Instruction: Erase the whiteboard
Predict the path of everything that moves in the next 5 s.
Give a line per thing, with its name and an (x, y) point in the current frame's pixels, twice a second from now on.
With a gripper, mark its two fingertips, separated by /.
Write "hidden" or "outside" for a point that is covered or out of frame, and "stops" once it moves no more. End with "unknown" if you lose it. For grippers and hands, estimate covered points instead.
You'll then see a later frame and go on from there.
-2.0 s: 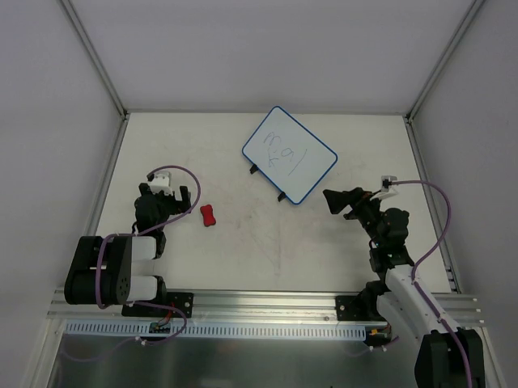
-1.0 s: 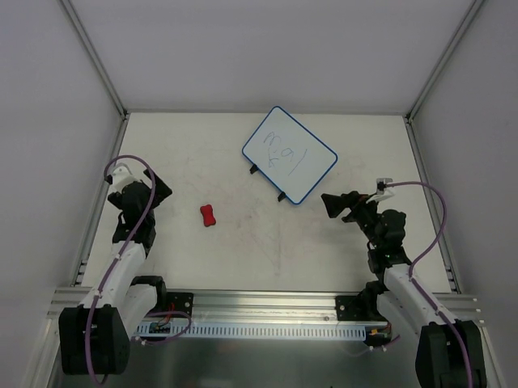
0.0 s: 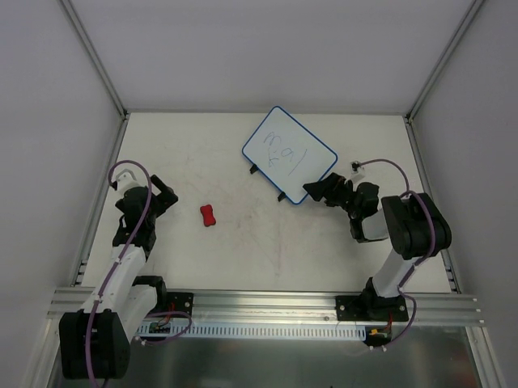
red bone-shaped eraser: (208, 215) (208, 215) (208, 215) (208, 215) (208, 215) (208, 215) (208, 215) (209, 215) (209, 215) (214, 204) (238, 153)
left gripper: (154, 176)/(114, 184) (160, 173)/(121, 180) (183, 165)/(147, 167) (208, 173)/(177, 173) (214, 203)/(189, 207) (217, 210)/(196, 216) (216, 211)/(199, 216) (216, 211)/(200, 216) (215, 211)/(202, 215) (219, 200)/(209, 204) (241, 150)/(235, 154)
right gripper: (303, 186)/(325, 203) (303, 181)/(322, 196) (304, 179)/(318, 193) (302, 179)/(314, 190) stops

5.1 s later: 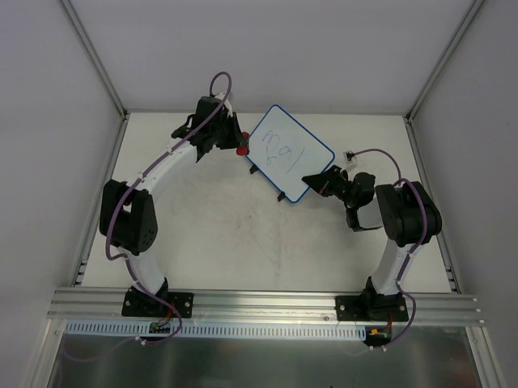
red bone-shaped eraser: (243, 144) (270, 133) (278, 131) (264, 136) (259, 142) (279, 139) (279, 136) (269, 131) (305, 150) (308, 153) (260, 140)
left gripper: (245, 141)/(240, 145) (272, 129)/(266, 133) (280, 128)/(274, 132) (266, 132)/(260, 136) (261, 138)/(255, 142) (282, 136)/(275, 139) (282, 133)/(275, 137) (272, 128)/(265, 132) (308, 150)/(301, 149) (311, 153)/(304, 152) (263, 138)/(256, 141)

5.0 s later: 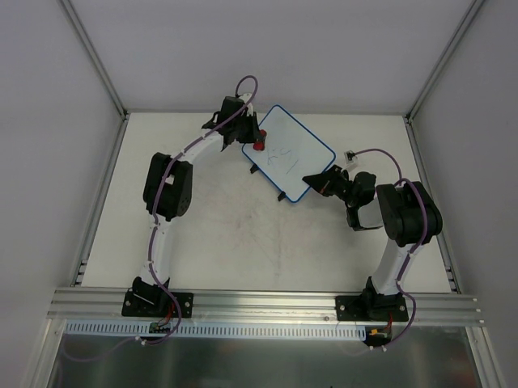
red bone-shaped eraser: (260, 140) (277, 147) (305, 162) (277, 154) (261, 148) (291, 162) (302, 168) (271, 158) (276, 161) (301, 173) (293, 170)
left gripper: (263, 137)/(256, 141) (281, 146)/(273, 146) (307, 162)/(301, 159) (280, 152)/(273, 152) (265, 146)/(257, 147) (295, 162)/(287, 159) (304, 169)/(298, 166) (273, 157)/(266, 157) (280, 160)/(272, 159) (303, 174)/(297, 171) (296, 170)/(289, 167)

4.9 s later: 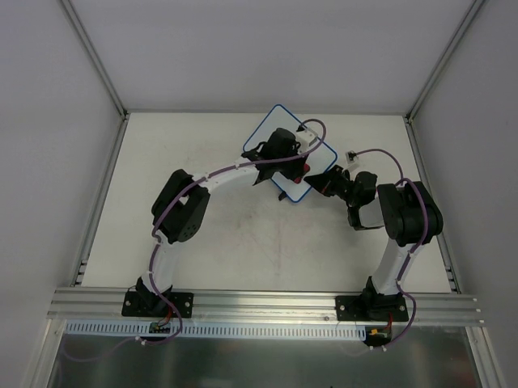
red bone-shaped eraser: (301, 174) (274, 161) (272, 162) (273, 166) (288, 176) (298, 181) (280, 172) (272, 171) (262, 174) (231, 186) (209, 219)
left gripper: (303, 174)/(297, 171) (277, 159)/(270, 159) (275, 160)/(268, 161) (276, 164)/(269, 164) (291, 175)/(284, 173) (300, 181)/(294, 178) (283, 171)/(276, 170) (276, 169)/(268, 170) (266, 171)/(258, 172) (235, 184)/(226, 185) (214, 216)/(204, 219)

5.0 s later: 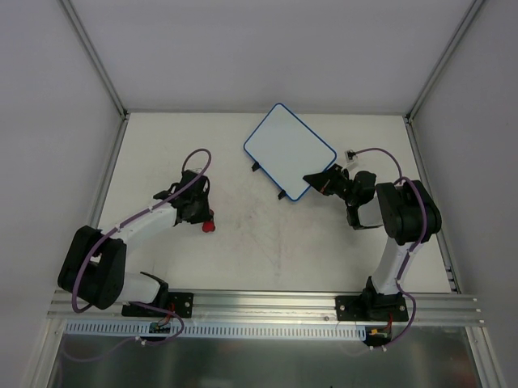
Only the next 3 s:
left gripper: (213, 217)/(203, 221) (215, 216)/(197, 219) (210, 189)/(183, 191) (203, 190)/(170, 190) (198, 192)/(164, 191) (194, 193)/(157, 192) (189, 196)/(152, 191)
right gripper: (303, 178)/(314, 189) (303, 178)/(314, 189) (302, 178)/(315, 190) (299, 180)/(321, 196) (304, 184)/(327, 203) (310, 189)/(333, 211) (320, 190)/(341, 215)

